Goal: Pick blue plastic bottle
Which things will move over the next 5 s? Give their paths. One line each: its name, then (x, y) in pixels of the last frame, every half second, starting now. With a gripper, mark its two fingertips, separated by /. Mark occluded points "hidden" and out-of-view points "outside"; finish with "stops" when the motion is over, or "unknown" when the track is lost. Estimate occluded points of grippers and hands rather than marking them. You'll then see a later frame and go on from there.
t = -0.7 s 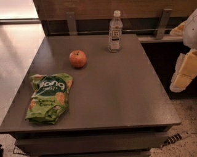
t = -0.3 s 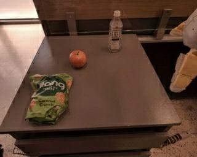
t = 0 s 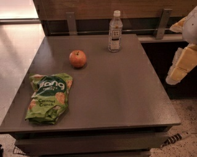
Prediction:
robot gripper: (170, 82)/(171, 29) (154, 70)/(166, 30) (144, 60)/(161, 27) (138, 51)/(157, 23) (131, 43)/(153, 18) (125, 40)/(145, 20) (118, 38)/(137, 21) (110, 35)/(126, 22) (109, 33)/(118, 25) (110, 31)/(115, 26) (109, 31)/(114, 26)

